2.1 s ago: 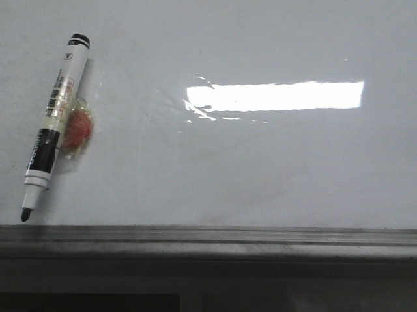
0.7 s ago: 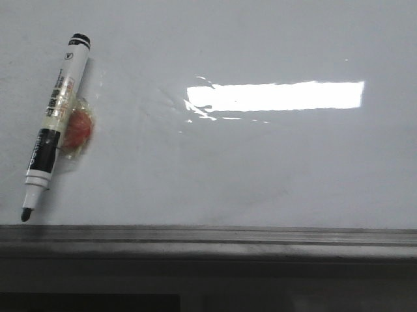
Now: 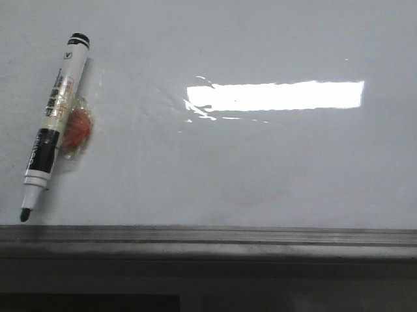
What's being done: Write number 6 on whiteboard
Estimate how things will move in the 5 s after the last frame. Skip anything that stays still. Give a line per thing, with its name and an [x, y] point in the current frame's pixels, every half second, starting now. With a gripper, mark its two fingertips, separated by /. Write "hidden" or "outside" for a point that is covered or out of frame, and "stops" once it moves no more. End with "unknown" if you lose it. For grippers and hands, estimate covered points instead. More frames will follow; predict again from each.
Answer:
black whiteboard marker with taped red magnet: [55, 123] [55, 123] [55, 123] [55, 123] [55, 123] [58, 123] [62, 123] [66, 122] [95, 105] [123, 88] [151, 70]
left gripper: outside outside outside outside outside outside outside [72, 159]/[60, 146] [99, 148]/[87, 132] [127, 136]/[113, 117] [155, 125]/[140, 103]

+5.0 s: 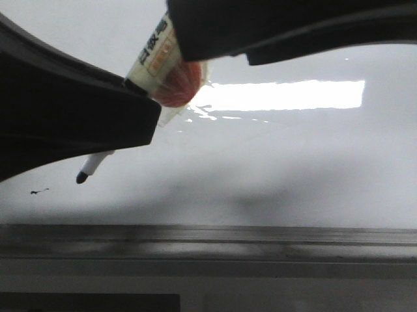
black whiteboard marker with taped red magnet: [151, 70] [160, 75] [161, 76] [181, 23] [167, 5] [187, 73] [158, 58] [79, 36] [37, 29] [36, 31] [40, 68]
left gripper: [155, 125]/[140, 103] [165, 131]/[147, 108] [165, 126]/[133, 89] outside outside outside outside [36, 112]/[14, 75] [57, 107]/[27, 75] [69, 110]/[36, 83] [68, 134]/[41, 114]
right gripper: [177, 38]/[248, 51] [150, 29]/[191, 33] [144, 27]/[179, 29] outside outside [179, 70]/[212, 66] [143, 27]/[178, 25] outside outside [65, 0]/[111, 6] [63, 15]/[134, 24]

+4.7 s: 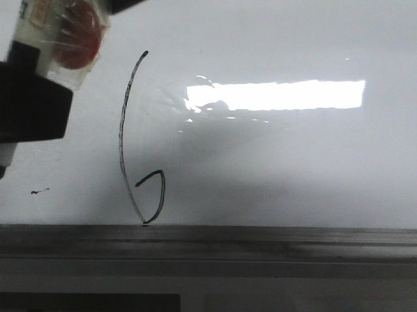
black whiteboard marker with taped red magnet: [37, 35] [42, 90] [43, 118] [42, 113] stops
left gripper: [68, 114]/[36, 88] [67, 147]/[44, 131] [66, 162]/[49, 153] [77, 147]/[46, 155] [57, 96]/[19, 124] outside outside outside outside outside outside
right gripper: [65, 0]/[111, 6] [62, 25]/[150, 36] [65, 42]/[171, 54] [73, 47]/[170, 56] [105, 56]/[167, 63] outside outside outside outside outside outside

